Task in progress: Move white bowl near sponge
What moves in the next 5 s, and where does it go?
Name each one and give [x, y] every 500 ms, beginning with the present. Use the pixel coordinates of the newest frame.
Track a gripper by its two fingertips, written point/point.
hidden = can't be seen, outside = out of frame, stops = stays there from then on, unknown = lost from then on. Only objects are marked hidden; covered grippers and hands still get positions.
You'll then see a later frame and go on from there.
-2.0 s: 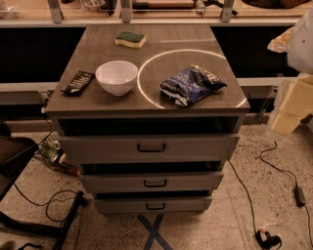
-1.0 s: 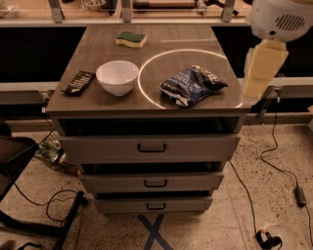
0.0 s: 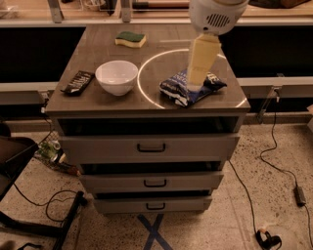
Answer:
white bowl: [117, 78] [117, 78] [117, 78] [117, 78] [117, 78] [117, 78] [117, 78] [117, 78] [115, 78] [105, 88] [107, 89]
robot gripper: [194, 90]/[200, 18] [188, 91]/[193, 19] [169, 96]/[174, 24] [157, 103]/[160, 32] [145, 110]/[146, 41] [134, 117]/[134, 48] [127, 123]/[125, 55] [120, 128]/[119, 60] [114, 125]/[113, 79] [112, 118]/[111, 102] [111, 113]/[111, 107]

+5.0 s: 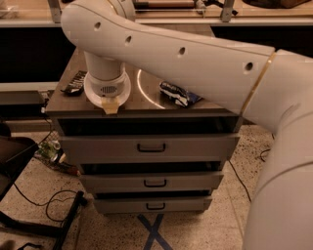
white bowl: [107, 89] [111, 80] [121, 66] [124, 49] [127, 33] [130, 31] [133, 30] [149, 27] [150, 31] [151, 34] [151, 34]
robot gripper: [111, 113]/[111, 107] [115, 100]/[114, 94] [123, 72]/[122, 67] [125, 56]/[125, 52] [128, 40]/[127, 36] [131, 39]/[130, 35] [134, 39]/[133, 35] [148, 37]/[148, 33] [149, 40]/[149, 36] [150, 42]/[150, 38] [151, 45]/[150, 35]

